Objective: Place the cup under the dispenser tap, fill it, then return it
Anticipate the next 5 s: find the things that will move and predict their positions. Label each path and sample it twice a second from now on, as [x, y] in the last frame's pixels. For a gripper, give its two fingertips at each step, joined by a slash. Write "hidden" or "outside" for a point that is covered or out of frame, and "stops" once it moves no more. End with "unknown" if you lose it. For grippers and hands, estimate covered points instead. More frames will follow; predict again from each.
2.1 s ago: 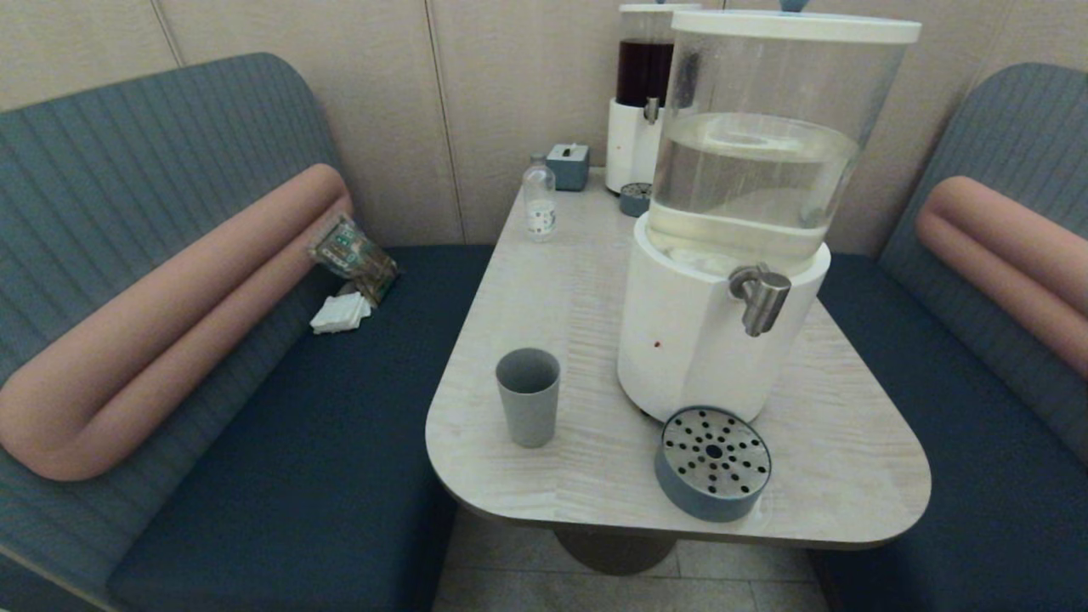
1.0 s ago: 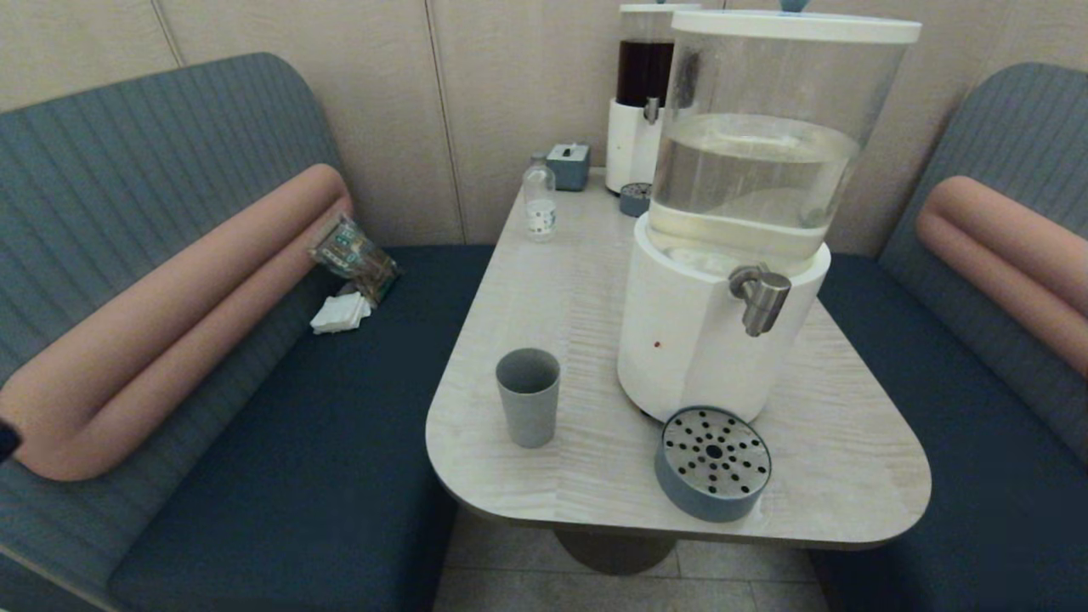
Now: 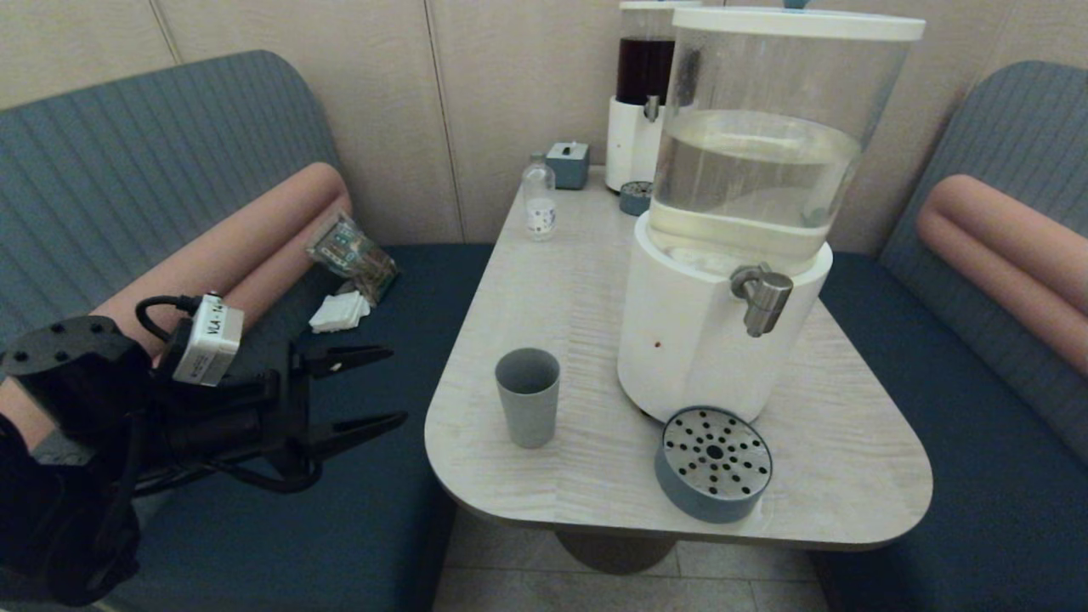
grey cup: [529, 398] [529, 398] [529, 398] [529, 398] [529, 398] [528, 397] [532, 384] [561, 372] [635, 366] [695, 383] [715, 394]
robot's left gripper: [389, 348]/[400, 408] [411, 367]/[422, 429] [448, 374]/[458, 435] [481, 379]/[492, 437] [512, 376]/[527, 432] [531, 374]/[550, 428] [538, 383]/[550, 417] [572, 367]/[586, 405] [644, 360]/[662, 404] [706, 380]/[729, 427] [722, 390]/[745, 436]

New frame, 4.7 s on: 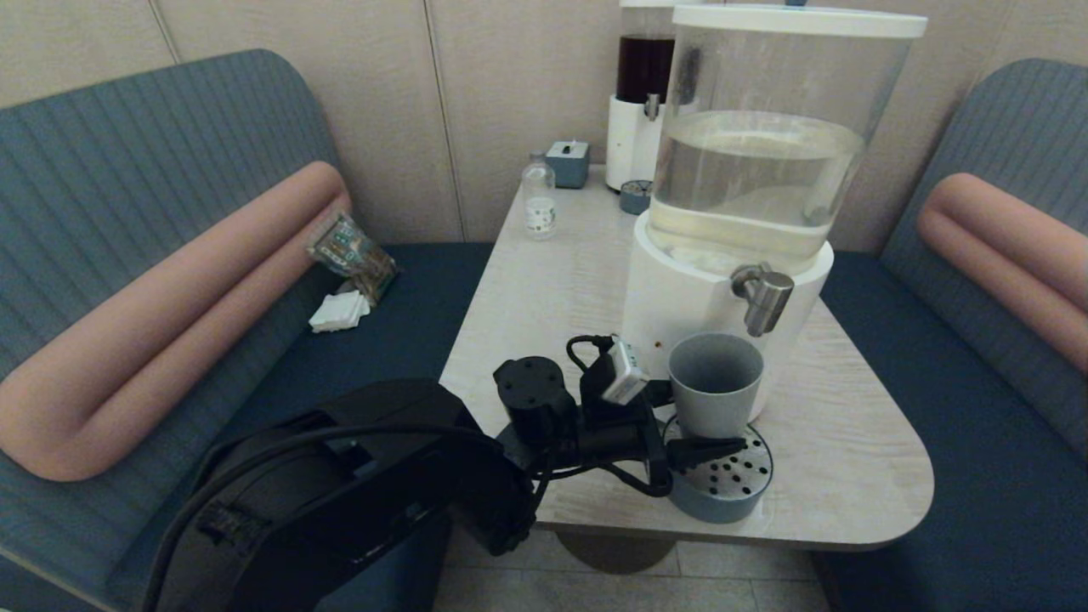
grey cup: [714, 391] [716, 396] [709, 403] [729, 408] stops
robot's left gripper: [717, 386]/[740, 434] [721, 385]/[743, 430] [711, 397]/[735, 441] [705, 390]/[737, 452] [694, 392]/[730, 462] [653, 415]/[689, 495] [557, 384]/[579, 432] [320, 250]/[321, 250] outside outside outside

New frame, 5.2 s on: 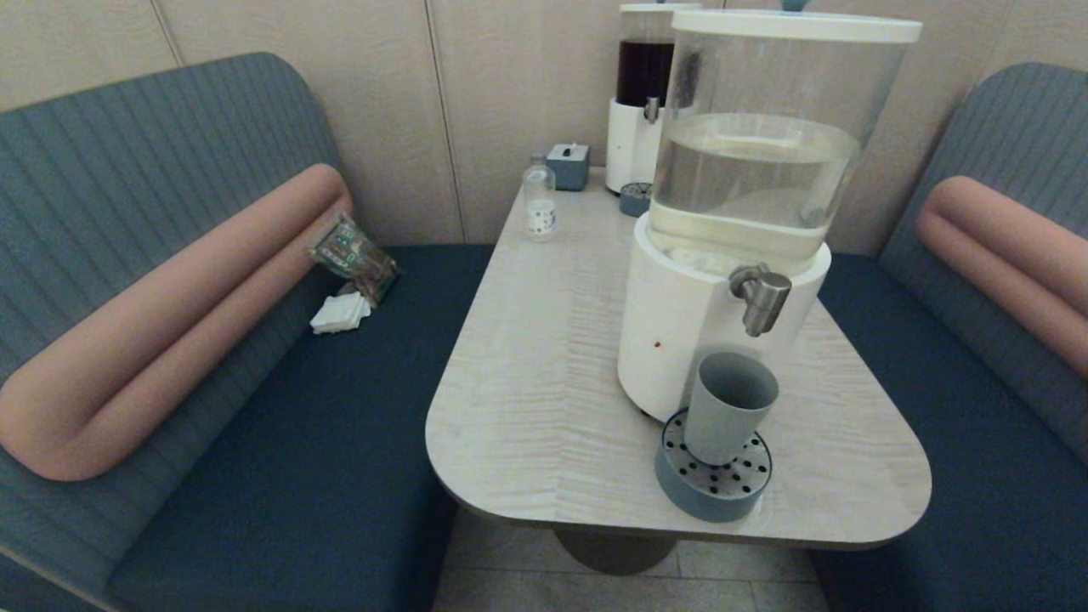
robot's right gripper: outside outside outside outside outside outside outside [978, 224]/[980, 223] [868, 236]/[870, 236] [816, 258]/[818, 257] [792, 263]/[794, 262]

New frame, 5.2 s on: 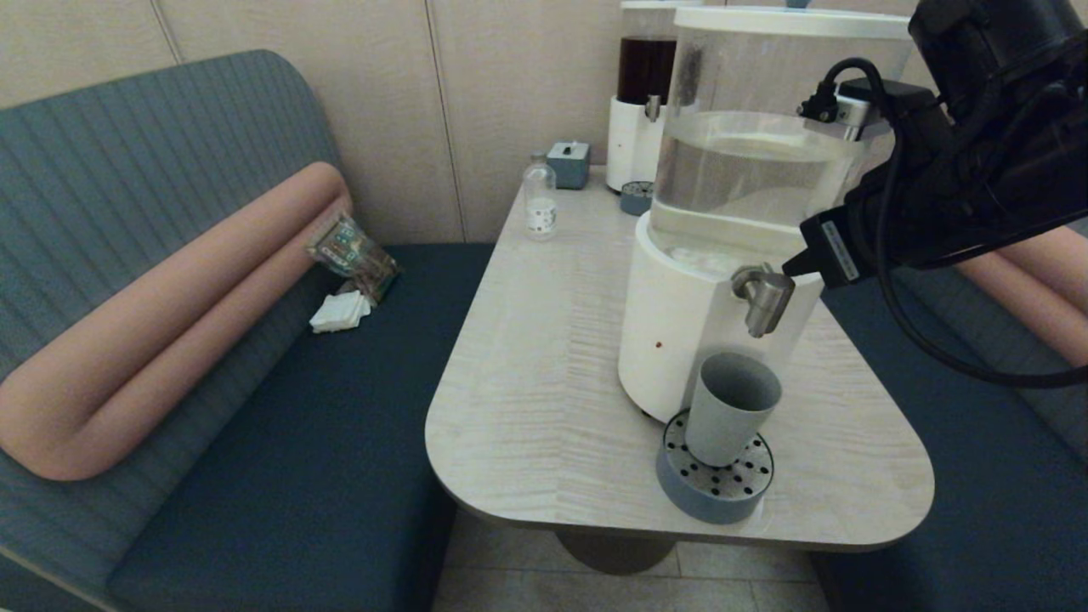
robot's right gripper: [786, 262]/[788, 262] [778, 266]/[780, 265] [768, 266]/[770, 265] [760, 254]/[762, 253] [748, 259]/[750, 258] [740, 263]/[741, 262] [746, 260]/[748, 260] [783, 243]/[784, 243] [842, 266]/[844, 266] [1029, 294]/[1031, 293] outside

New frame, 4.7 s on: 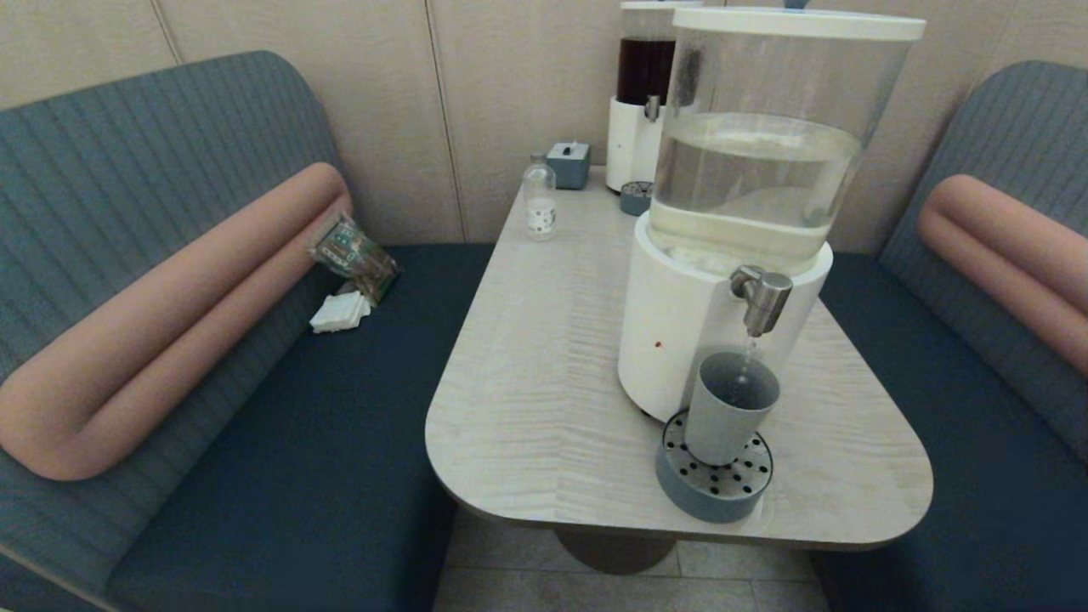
robot's left gripper: outside outside outside outside outside outside [96, 359]/[94, 361] [292, 99]/[290, 97] [528, 204]/[528, 204] [633, 224]/[634, 225] [702, 273]/[704, 274]

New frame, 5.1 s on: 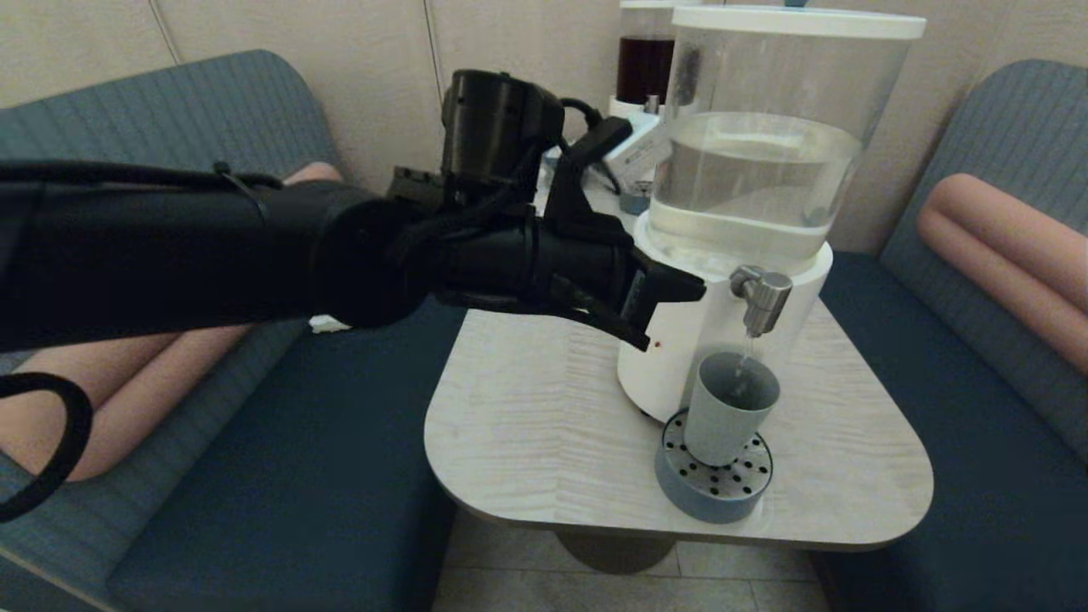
robot's left gripper: [703, 281]/[704, 282] [709, 248]/[711, 249] [727, 274]/[728, 275] [734, 273]/[736, 274] [738, 267]/[740, 268] [744, 261]/[745, 262] [755, 260]/[756, 261] [792, 261]/[794, 262] [799, 267]/[801, 268] [776, 263]/[777, 264] [674, 304]/[676, 305]

